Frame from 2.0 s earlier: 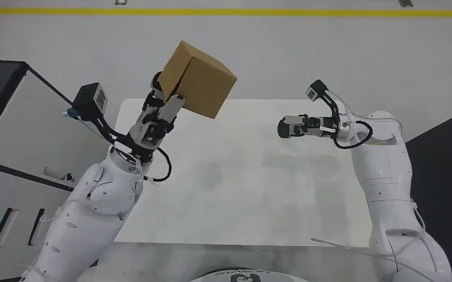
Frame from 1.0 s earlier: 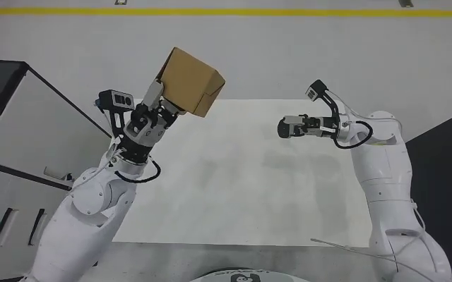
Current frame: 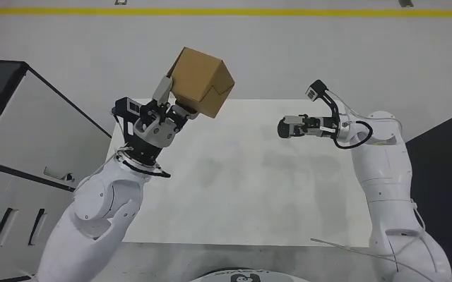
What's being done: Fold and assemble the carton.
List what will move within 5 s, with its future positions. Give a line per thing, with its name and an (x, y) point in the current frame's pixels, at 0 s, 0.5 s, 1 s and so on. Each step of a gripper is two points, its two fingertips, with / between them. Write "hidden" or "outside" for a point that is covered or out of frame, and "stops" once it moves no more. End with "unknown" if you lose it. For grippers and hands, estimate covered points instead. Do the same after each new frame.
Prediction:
brown cardboard carton: (201, 82) (198, 63) (190, 53) (210, 77) (210, 87) (205, 83) (197, 76) (186, 68) (182, 66) (191, 75) (202, 81)
robot's left gripper: (195, 96)/(173, 78) (191, 82)/(173, 60) (185, 74)/(166, 49) (207, 102)/(185, 75) (209, 111)/(182, 82) (212, 114)/(185, 89) (209, 107)/(186, 85) (199, 100)/(183, 82) (193, 97)/(178, 79) (202, 111)/(174, 79) (208, 111)/(179, 75)

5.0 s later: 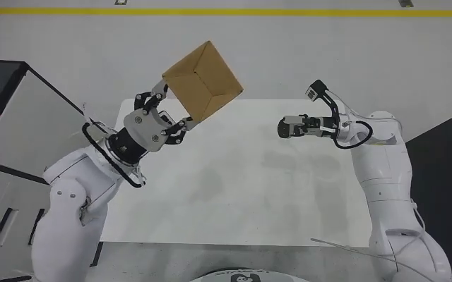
brown cardboard carton: (202, 81) (227, 109) (220, 104) (222, 115) (215, 109) (220, 106) (226, 101) (211, 100) (202, 98) (197, 101) (202, 112)
robot's left gripper: (208, 111)/(179, 75) (221, 120)/(203, 89) (212, 103)/(199, 92) (212, 103)/(204, 104) (200, 93)/(203, 122) (205, 88)/(208, 126) (217, 78)/(224, 119) (205, 92)/(208, 124) (192, 91)/(197, 114) (186, 105)/(192, 115) (189, 127)/(198, 123)

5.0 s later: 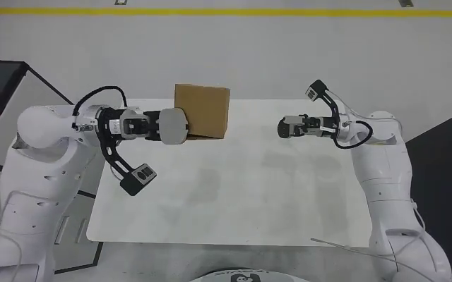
brown cardboard carton: (202, 112) (201, 134) (198, 125) (199, 112) (203, 120) (207, 127) (215, 140) (222, 152) (227, 157) (227, 158) (230, 161)
robot's left gripper: (189, 127)/(198, 123) (184, 157)/(197, 138) (177, 140)/(192, 138) (177, 116)/(194, 133) (186, 95)/(194, 128) (197, 109)/(201, 141) (209, 126)/(209, 153) (218, 139)/(216, 164) (222, 144)/(220, 167) (222, 146)/(223, 167) (225, 149)/(225, 170)

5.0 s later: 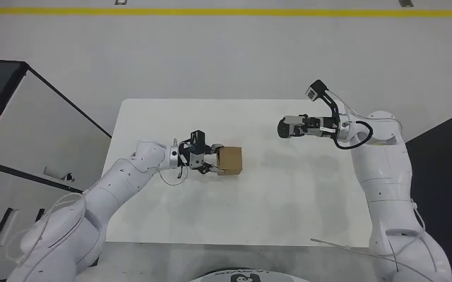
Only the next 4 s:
robot's left gripper: (225, 149)/(225, 170) (227, 152)/(228, 172) (224, 149)/(225, 176) (217, 143)/(220, 179) (200, 134)/(206, 172) (172, 121)/(181, 163) (144, 117)/(156, 165) stops

